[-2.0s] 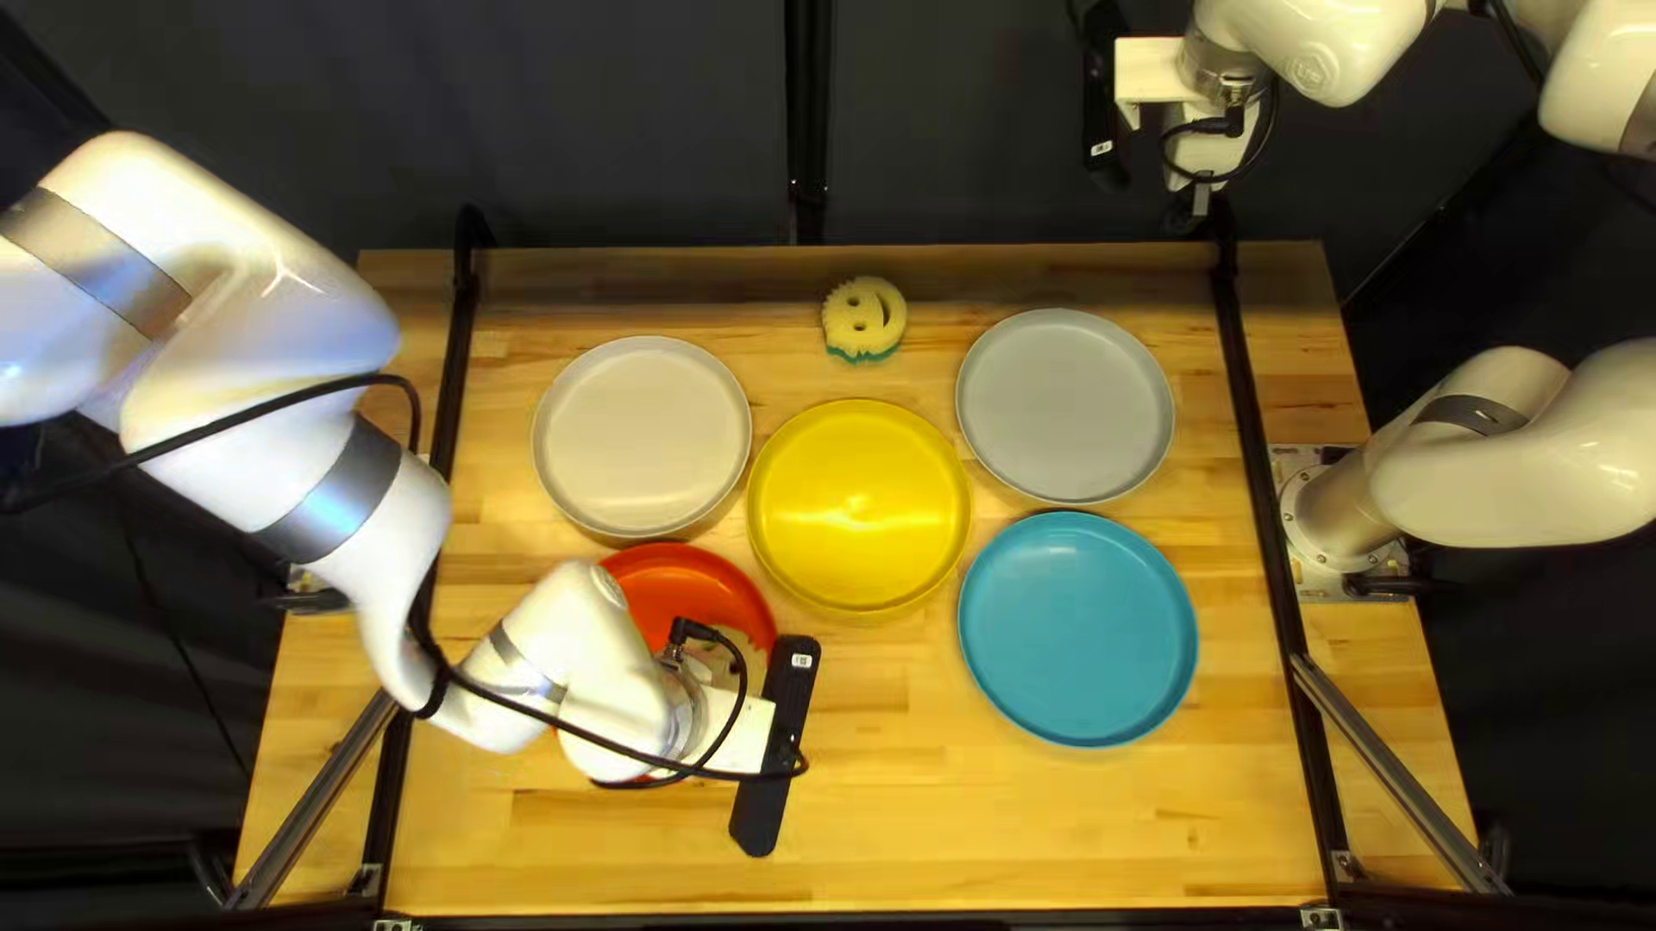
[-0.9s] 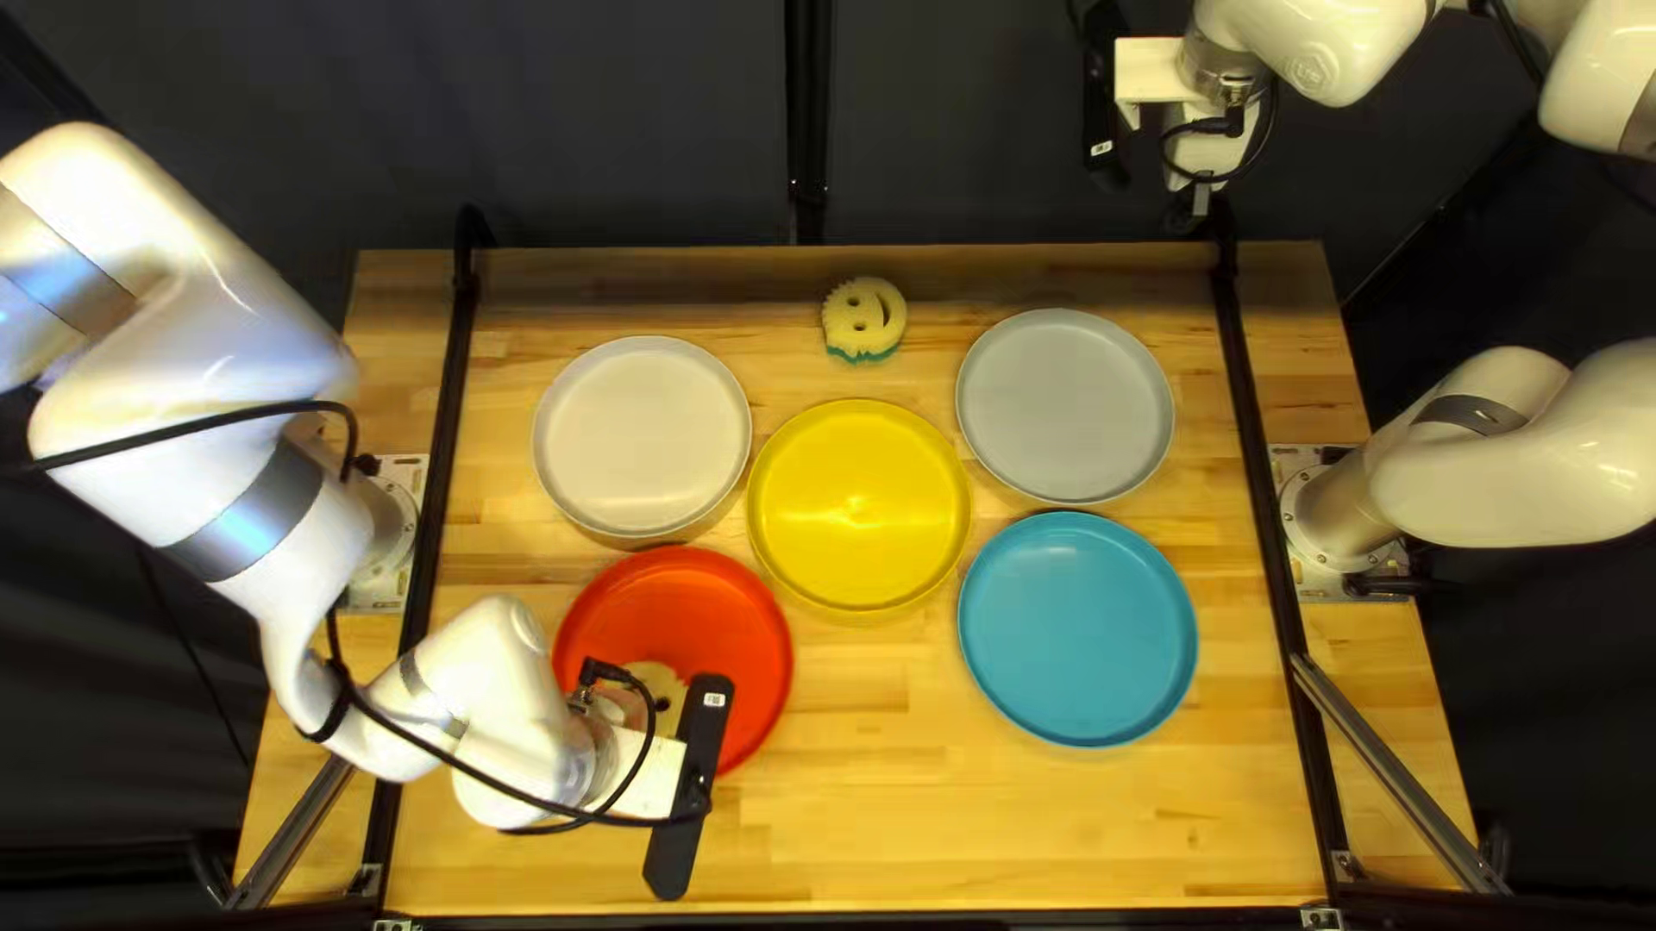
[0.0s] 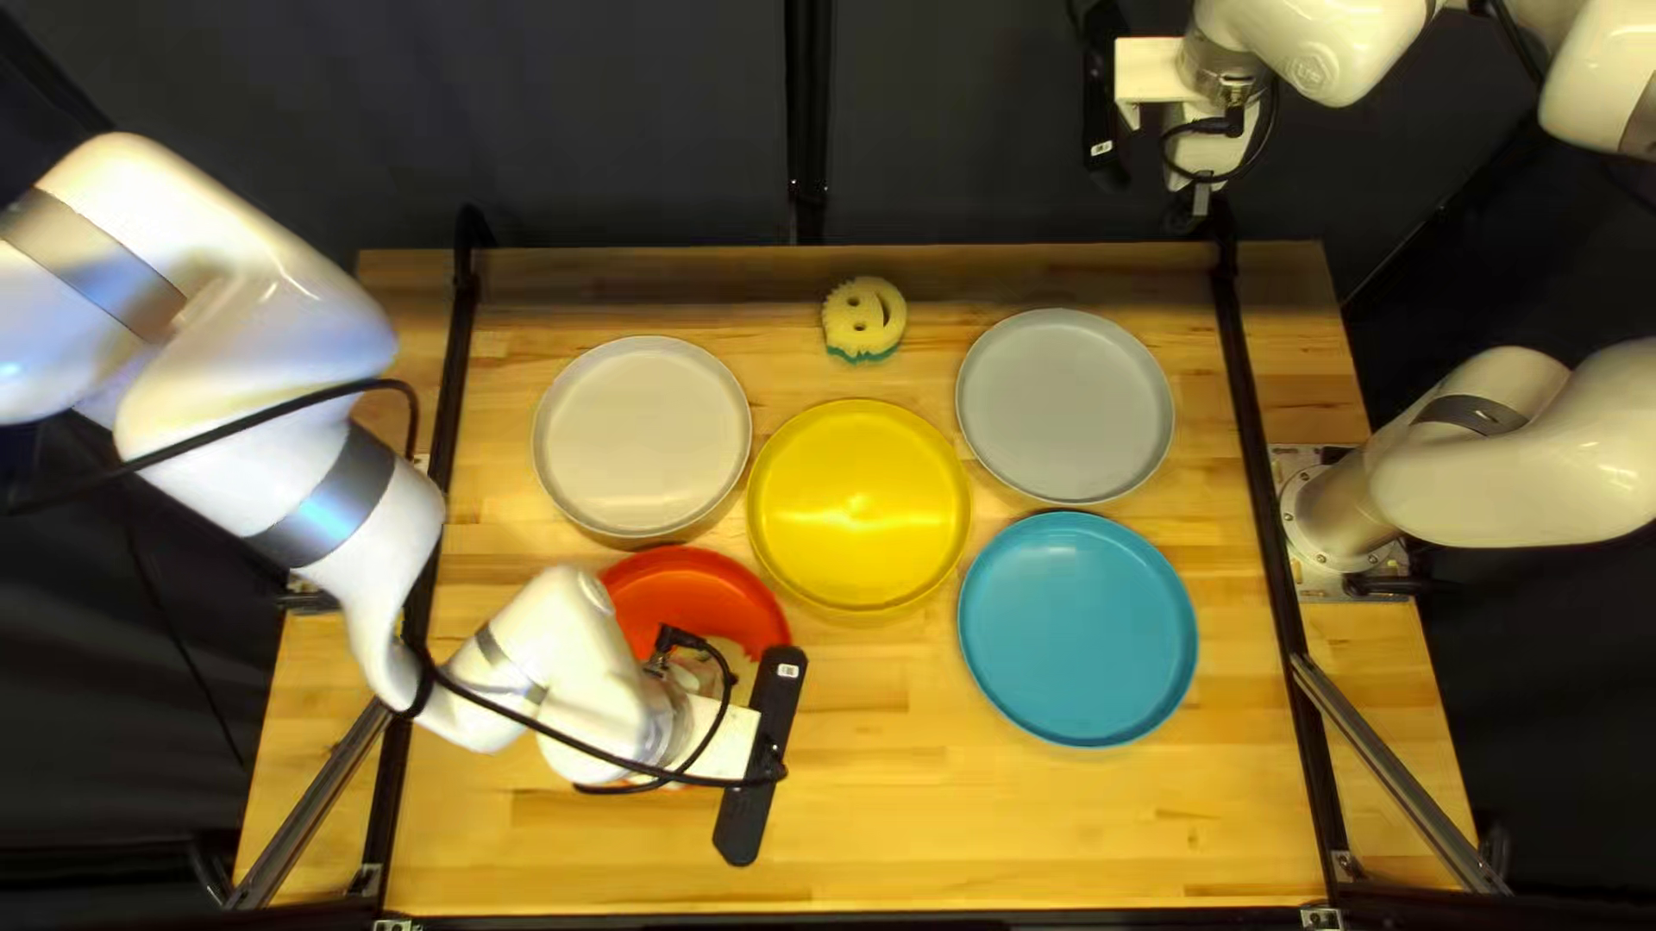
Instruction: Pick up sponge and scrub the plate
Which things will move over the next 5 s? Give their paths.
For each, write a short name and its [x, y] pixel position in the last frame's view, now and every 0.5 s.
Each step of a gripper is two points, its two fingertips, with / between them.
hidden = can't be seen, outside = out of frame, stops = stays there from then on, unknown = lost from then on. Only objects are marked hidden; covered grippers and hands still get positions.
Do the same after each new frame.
yellow and blue smiley sponge: [709, 680] [647, 674] [658, 669] [707, 648] [672, 630] [656, 614] [697, 610] [658, 611] [641, 618] [697, 633] [677, 654]
robot's left gripper: [700, 715]/[700, 715] [623, 714]/[623, 714] [645, 714]/[645, 714] [706, 686]/[706, 686] [648, 665]/[648, 665] [645, 650]/[645, 650] [700, 641]/[700, 641] [647, 644]/[647, 644] [624, 653]/[624, 653] [703, 668]/[703, 668] [680, 690]/[680, 690]

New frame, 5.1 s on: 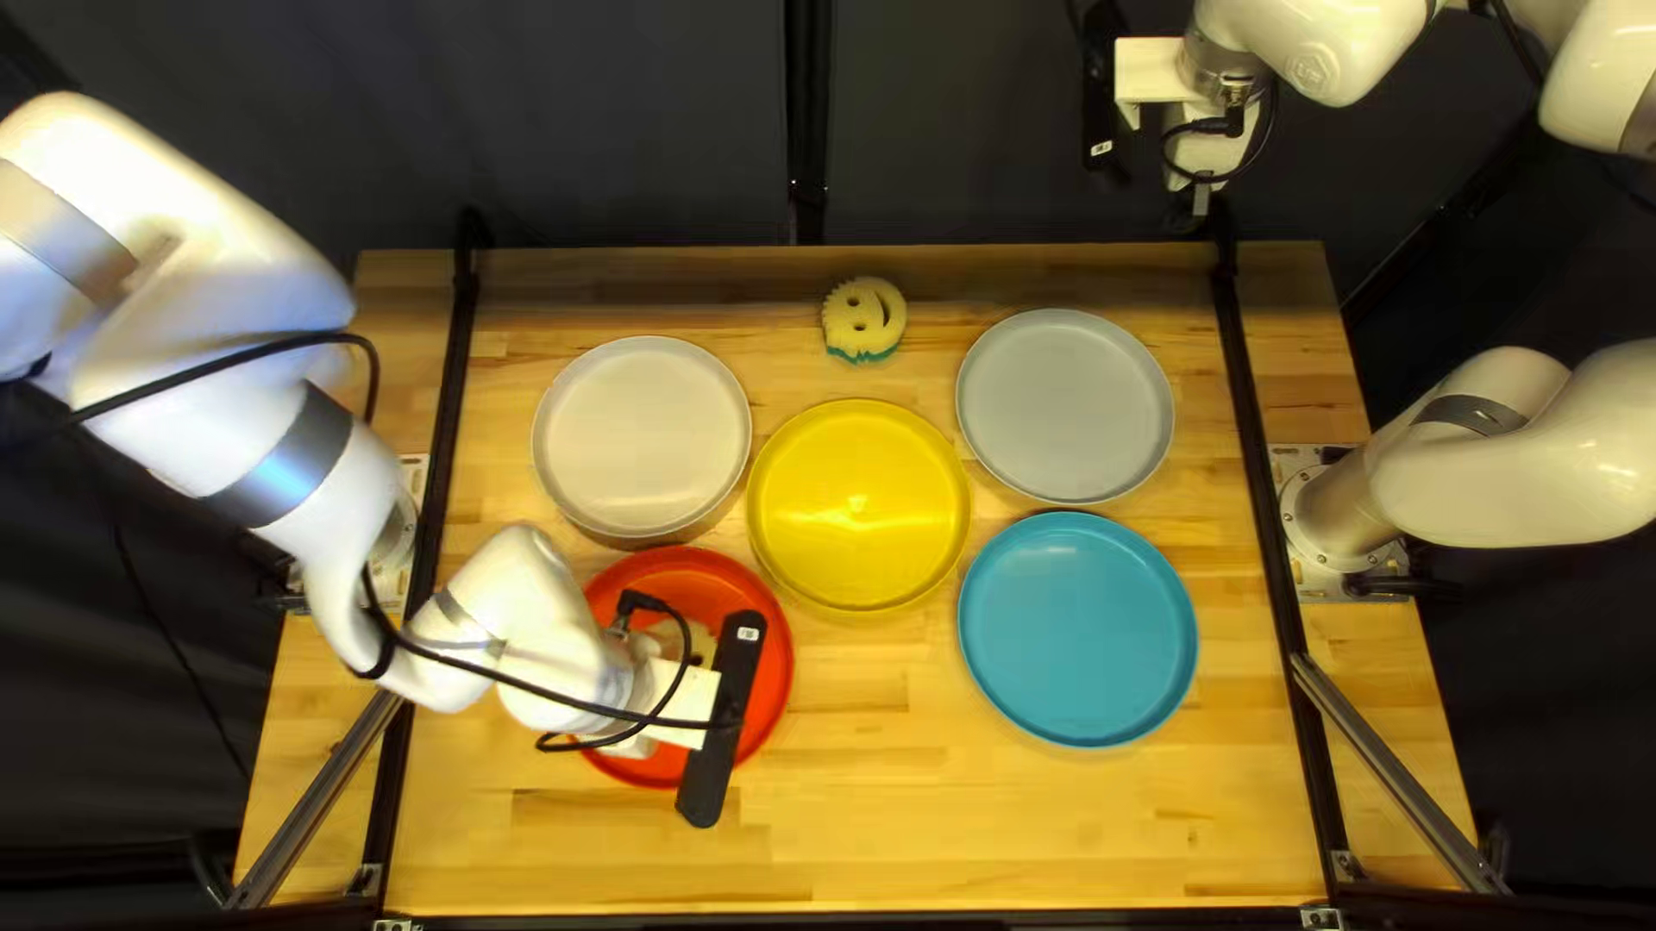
yellow and blue smiley sponge: [673, 659] [634, 681] [686, 694] [691, 639] [694, 656] [701, 684] [719, 648] [699, 665] [671, 656] [660, 623] [645, 659]
robot's left gripper: [666, 697]/[666, 697] [623, 724]/[623, 724] [674, 739]/[674, 739] [684, 669]/[684, 669] [689, 687]/[689, 687] [688, 732]/[688, 732] [724, 668]/[724, 668] [690, 720]/[690, 720] [659, 692]/[659, 692] [658, 649]/[658, 649] [646, 732]/[646, 732]

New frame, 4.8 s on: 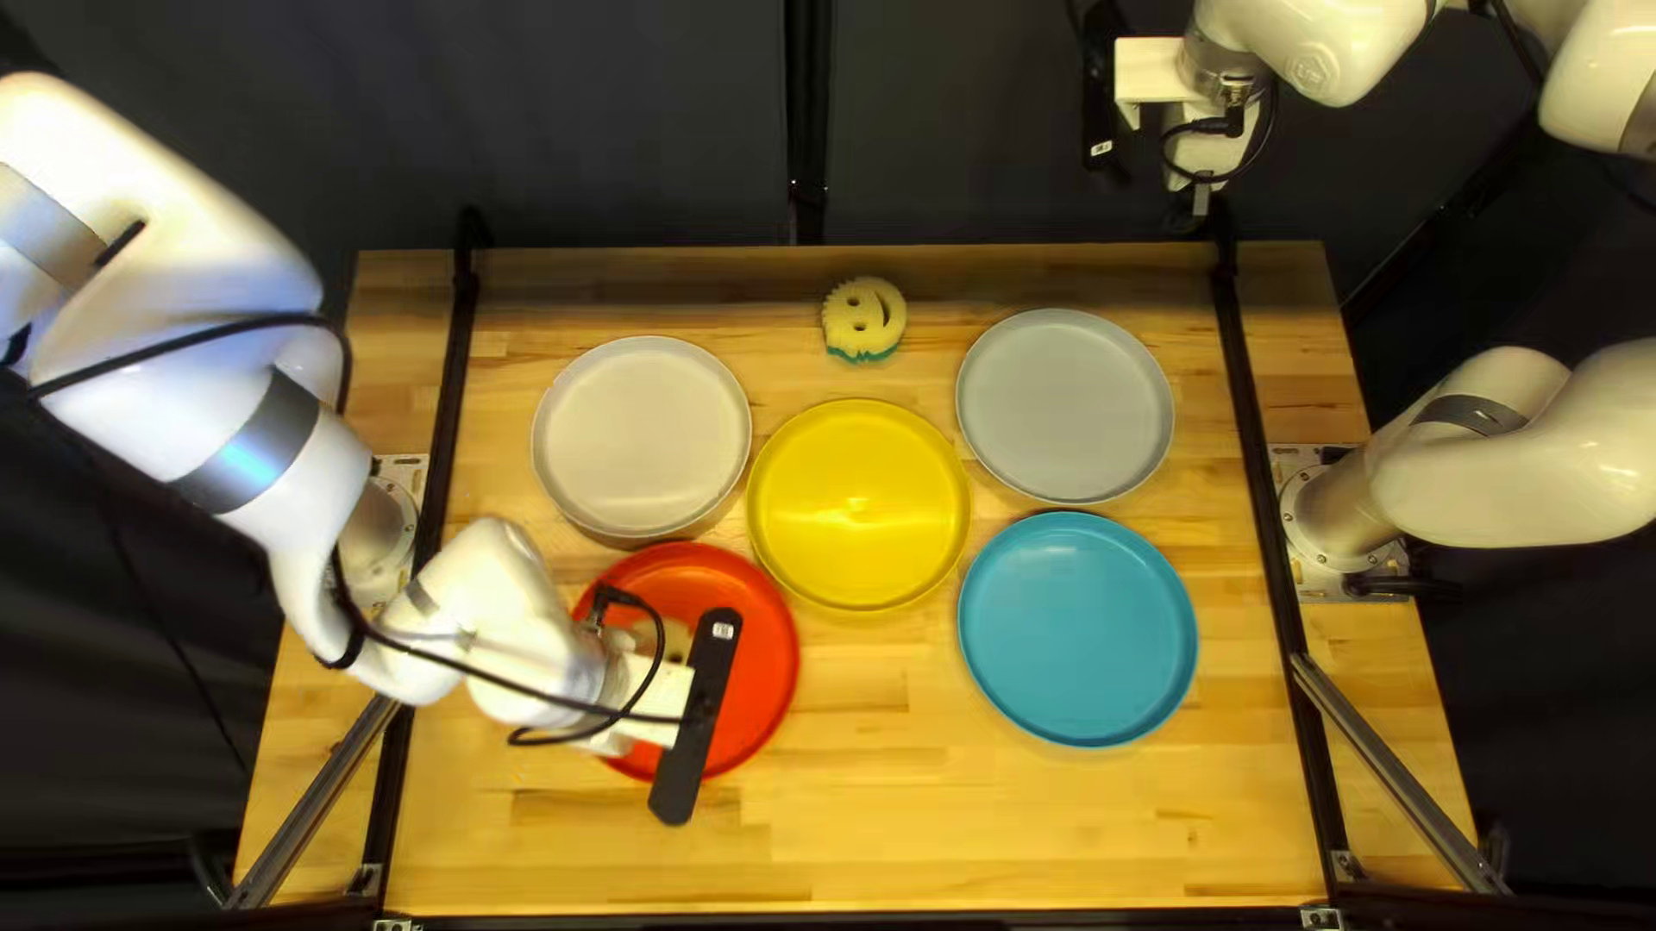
yellow and blue smiley sponge: [649, 652] [639, 667] [618, 636] [649, 658] [647, 636] [654, 626] [675, 683] [680, 626] [673, 618] [671, 589] [664, 540]
robot's left gripper: [645, 691]/[645, 691] [638, 718]/[638, 718] [613, 678]/[613, 678] [656, 738]/[656, 738] [645, 681]/[645, 681] [650, 658]/[650, 658] [666, 729]/[666, 729] [678, 665]/[678, 665] [673, 648]/[673, 648] [670, 598]/[670, 598] [666, 561]/[666, 561]

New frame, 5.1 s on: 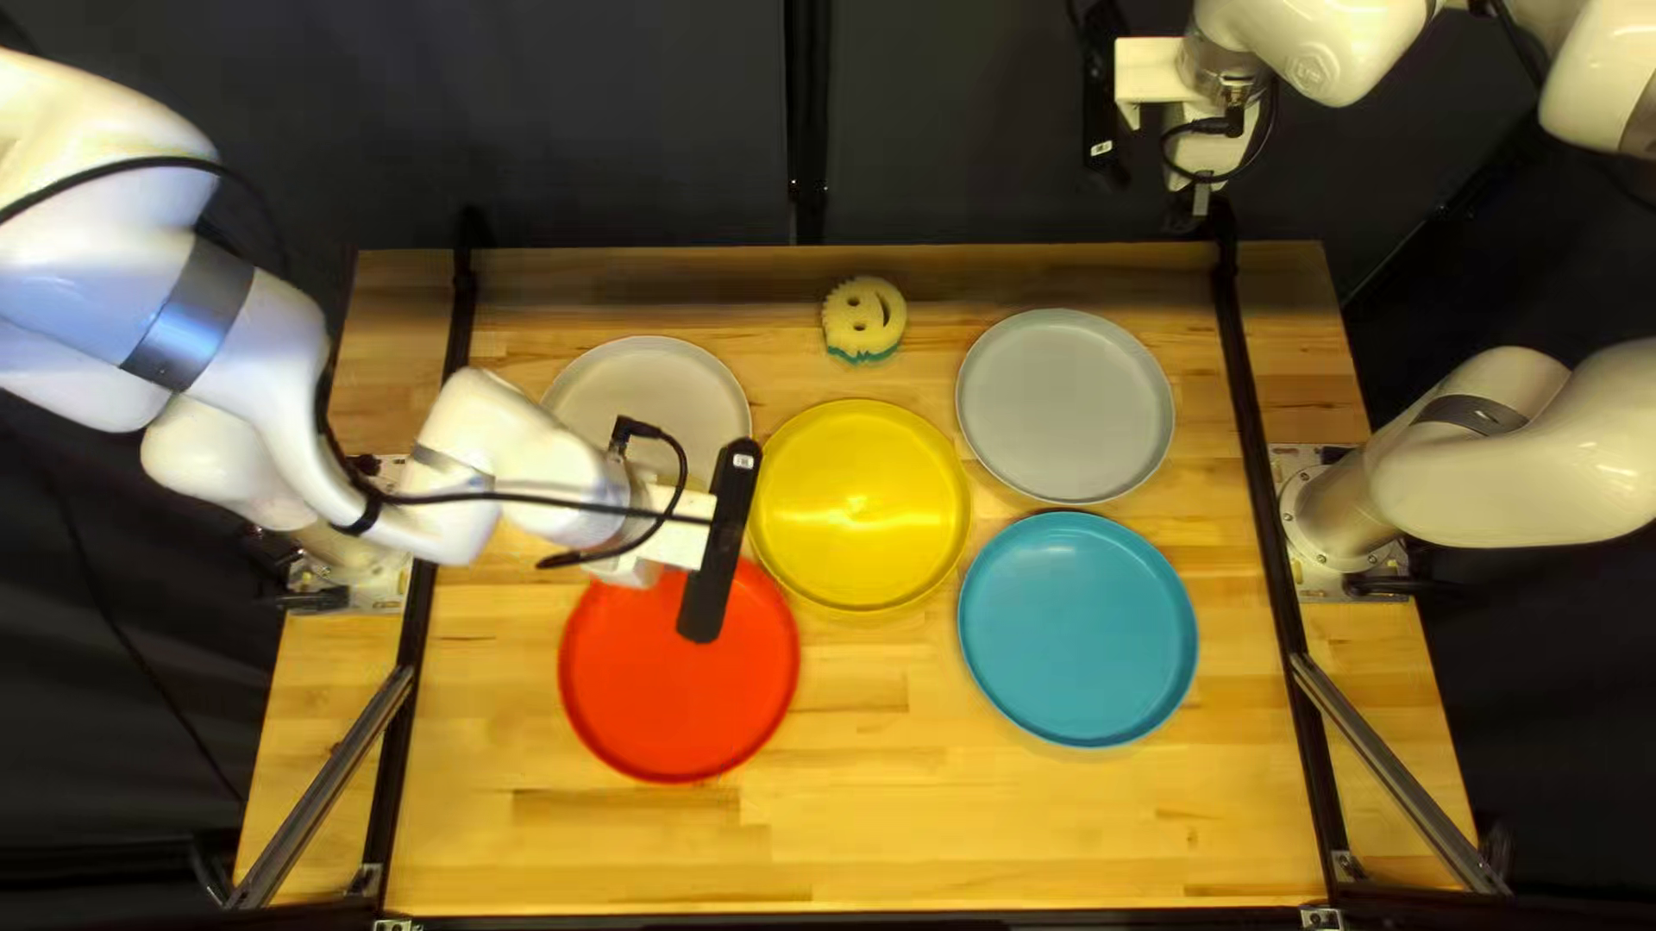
yellow and blue smiley sponge: [662, 530] [638, 495] [649, 497] [631, 491] [618, 481] [664, 478] [631, 468] [605, 458] [651, 455] [648, 452] [609, 444]
robot's left gripper: [663, 542]/[663, 542] [631, 502]/[631, 502] [647, 505]/[647, 505] [626, 494]/[626, 494] [610, 486]/[610, 486] [662, 483]/[662, 483] [626, 476]/[626, 476] [596, 466]/[596, 466] [649, 465]/[649, 465] [650, 460]/[650, 460] [585, 449]/[585, 449]

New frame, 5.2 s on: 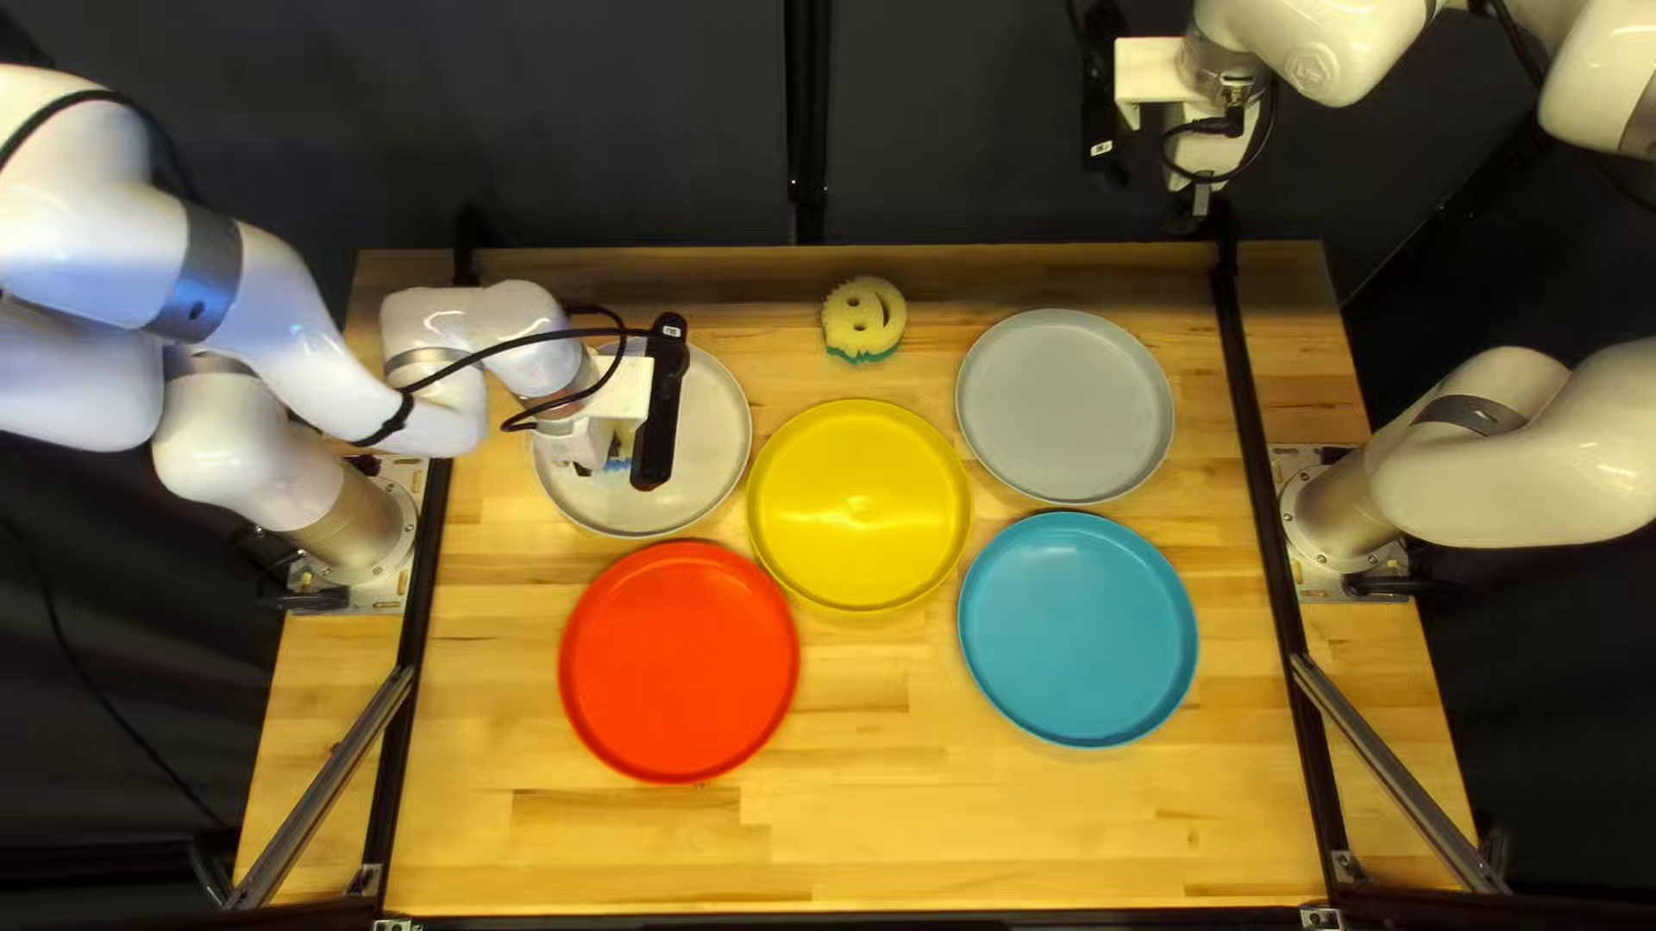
yellow and blue smiley sponge: [611, 442] [654, 440] [629, 428] [609, 421] [604, 417] [599, 412] [633, 416] [664, 423] [608, 424] [633, 438] [679, 459]
robot's left gripper: [602, 448]/[602, 448] [660, 445]/[660, 445] [622, 434]/[622, 434] [614, 424]/[614, 424] [661, 415]/[661, 415] [606, 418]/[606, 418] [623, 425]/[623, 425] [668, 435]/[668, 435] [605, 431]/[605, 431] [625, 446]/[625, 446] [682, 466]/[682, 466]

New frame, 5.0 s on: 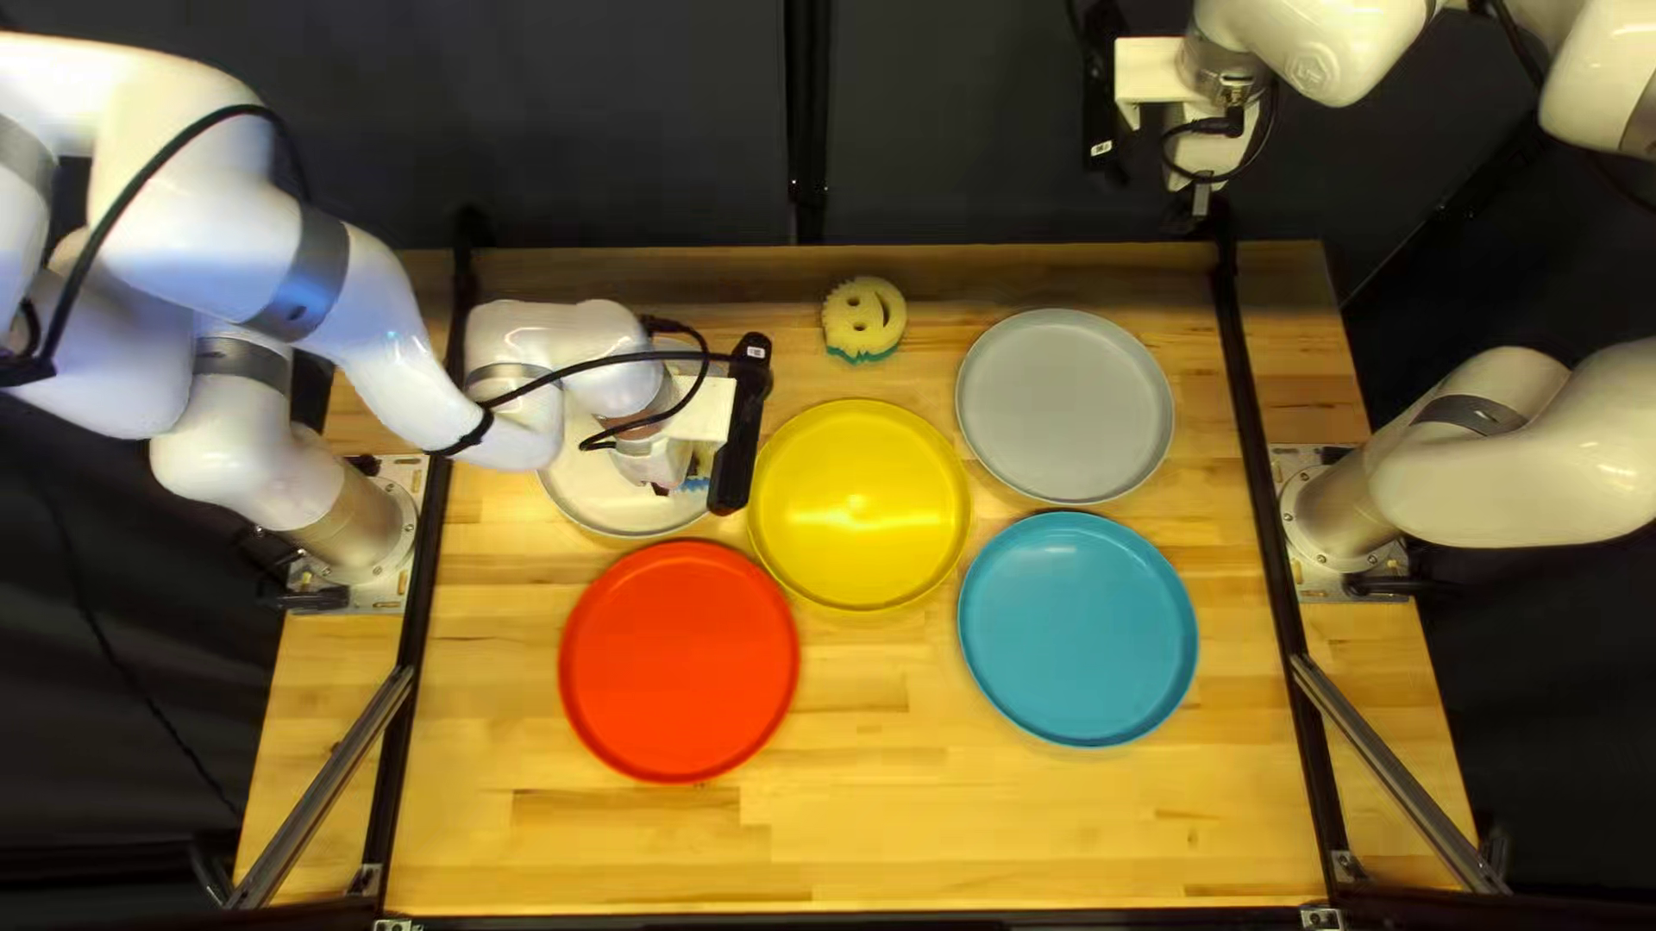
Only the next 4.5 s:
yellow and blue smiley sponge: [683, 460] [640, 464] [617, 469] [643, 468] [626, 443] [621, 454] [610, 448] [599, 442] [616, 460] [631, 429]
robot's left gripper: [681, 466]/[681, 466] [636, 470]/[636, 470] [608, 480]/[608, 480] [646, 483]/[646, 483] [618, 440]/[618, 440] [613, 465]/[613, 465] [608, 468]/[608, 468] [587, 442]/[587, 442] [615, 486]/[615, 486] [626, 428]/[626, 428]

